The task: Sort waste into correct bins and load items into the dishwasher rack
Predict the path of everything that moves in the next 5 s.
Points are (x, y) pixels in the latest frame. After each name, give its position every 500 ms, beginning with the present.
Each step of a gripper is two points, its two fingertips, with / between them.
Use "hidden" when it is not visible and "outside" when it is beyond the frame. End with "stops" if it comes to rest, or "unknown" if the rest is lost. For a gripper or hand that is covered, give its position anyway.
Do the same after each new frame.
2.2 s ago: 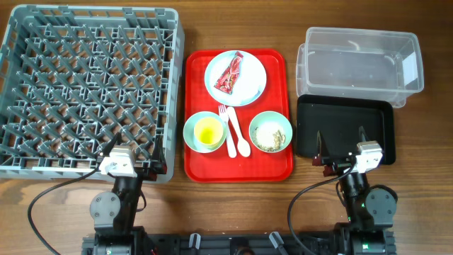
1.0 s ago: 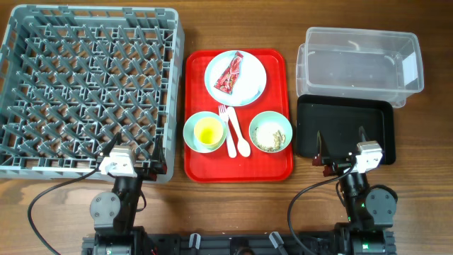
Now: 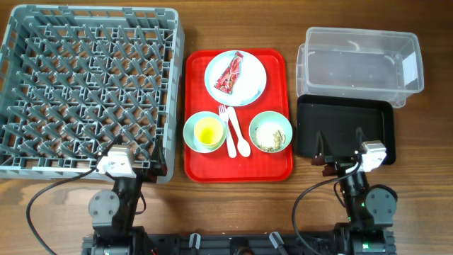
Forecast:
robot's right gripper: (320, 131)/(356, 128) (316, 116)/(351, 115) (305, 90)/(338, 90) (252, 83)/(287, 70) (228, 82)/(258, 72) (229, 90)/(253, 86) (234, 97)/(255, 94) (244, 97)/(247, 96) (290, 47)/(292, 48) (326, 42)/(357, 51) (243, 49)/(275, 50)

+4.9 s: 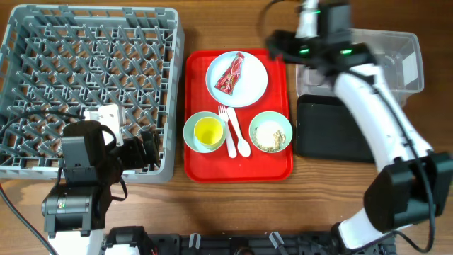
red snack wrapper: (230, 74) (230, 74) hidden hidden hidden (236, 76) hidden hidden hidden (298, 52) (341, 63)
robot's right gripper: (267, 43)/(297, 46) (215, 67)/(246, 69) (216, 76)/(246, 80) (219, 82)/(239, 84) (236, 90)/(241, 90) (227, 72)/(248, 73) (220, 82)/(243, 84) (235, 88)/(239, 88) (244, 89)/(244, 89) (314, 49)/(314, 49) (342, 50)/(357, 58)

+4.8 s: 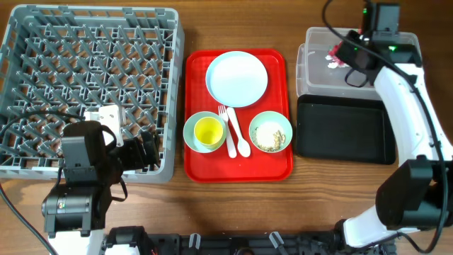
red snack wrapper: (340, 52) (342, 79) stops
mint green bowl: (270, 132) (270, 132) (270, 132) (270, 132) (272, 130) (283, 124) (293, 118) (304, 113) (307, 115) (322, 112) (335, 108)
rice and food scraps: (270, 137) (270, 137) hidden hidden hidden hidden hidden (302, 118) hidden (335, 131) (340, 130)
robot's right gripper: (348, 50)/(356, 55) (329, 54)/(353, 62) (288, 106)/(313, 105) (243, 132)/(258, 126) (246, 140)/(256, 137) (252, 138)/(253, 138) (256, 127)/(256, 127) (293, 105)/(293, 105) (305, 109)/(305, 110) (323, 98)/(323, 98) (343, 95)/(343, 95)

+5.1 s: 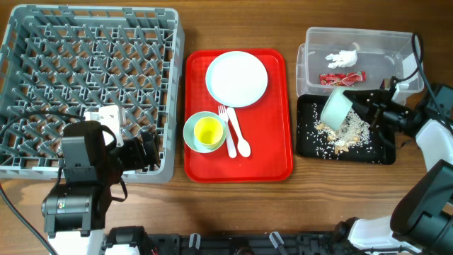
mint green bowl: (336, 108) (336, 101) (337, 100) (314, 78) (289, 53) (296, 20) (297, 2) (293, 1) (272, 13) (268, 47) (252, 68)
robot's right gripper: (344, 93)/(344, 93) (347, 87)/(347, 87) (348, 85)/(348, 85) (318, 71)/(318, 71) (293, 60)/(293, 60) (303, 5)/(303, 5) outside outside (268, 9)/(268, 9) (253, 50)/(254, 50) (230, 75)/(230, 75)

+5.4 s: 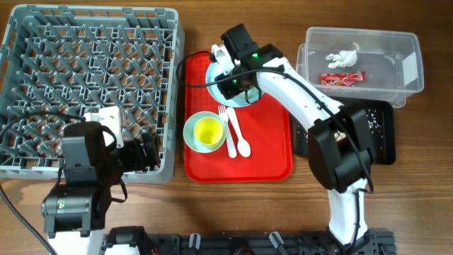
yellow cup: (208, 132) (208, 132) (209, 133) (211, 133) (215, 123) (232, 101) (240, 89) (237, 90) (234, 90) (228, 91) (230, 94)
robot's left gripper: (119, 141)/(156, 136) (119, 141)/(156, 136) (119, 141)/(156, 136) (119, 141)/(156, 136) (120, 141)/(157, 136) (151, 117)/(180, 116) (194, 103)/(200, 108) (220, 100)/(223, 114) (221, 93)/(227, 104) (229, 98)/(233, 111) (229, 96)/(233, 109)
robot's right gripper: (222, 90)/(227, 87) (225, 100)/(238, 94) (219, 130)/(229, 126) (222, 132)/(222, 132) (228, 121)/(228, 121) (265, 84)/(266, 84) (255, 91)/(255, 91) (251, 92)/(251, 92) (248, 90)/(249, 90) (240, 95)/(240, 95) (242, 99)/(242, 99)

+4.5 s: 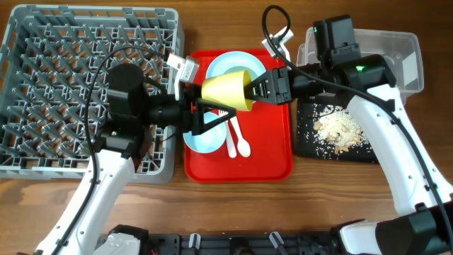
yellow cup: (228, 91) (230, 94) (231, 96) (231, 97) (233, 96) (235, 95) (231, 92) (188, 101) (121, 118) (110, 136) (116, 133)
robot's left gripper: (229, 98)/(233, 111) (229, 96)/(233, 109) (227, 92)/(232, 107) (227, 93)/(232, 106) (229, 93)/(233, 107) (234, 94)/(236, 105) (235, 97)/(240, 106) (186, 91)/(197, 92) (106, 132)/(124, 122) (99, 145)/(117, 134) (101, 144)/(121, 132)
robot's right gripper: (240, 95)/(240, 95) (242, 99)/(242, 99) (243, 102)/(243, 102) (243, 100)/(243, 100) (243, 99)/(243, 99) (244, 99)/(244, 99) (246, 102)/(248, 102) (281, 94)/(285, 95) (304, 100)/(309, 100) stops

